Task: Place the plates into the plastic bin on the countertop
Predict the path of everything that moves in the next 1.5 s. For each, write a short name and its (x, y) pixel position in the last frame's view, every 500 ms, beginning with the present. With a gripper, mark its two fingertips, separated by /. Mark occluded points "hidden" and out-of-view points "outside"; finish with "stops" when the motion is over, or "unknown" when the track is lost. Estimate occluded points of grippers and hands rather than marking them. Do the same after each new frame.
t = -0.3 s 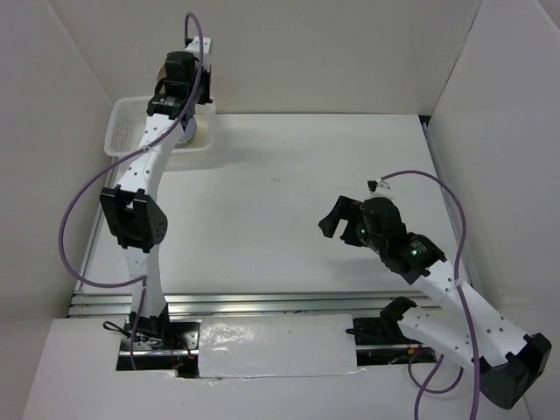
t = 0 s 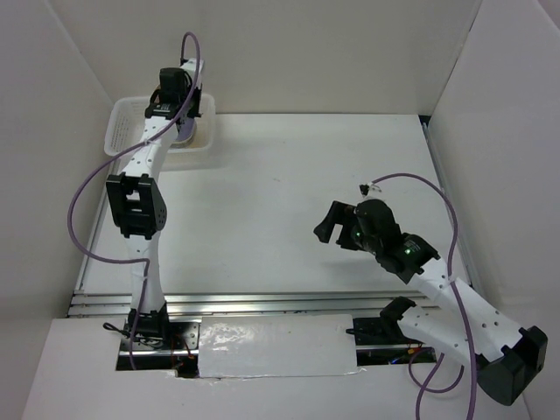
brown square plate: (175, 100) (172, 127) stops
robot's left gripper: (194, 105)/(194, 105) (173, 113)/(200, 117) (158, 108)/(194, 103) (125, 233)/(160, 229)
robot's right gripper: (316, 228)/(342, 235) (312, 239)/(339, 243) (347, 201)/(377, 208) (416, 229)/(443, 232)

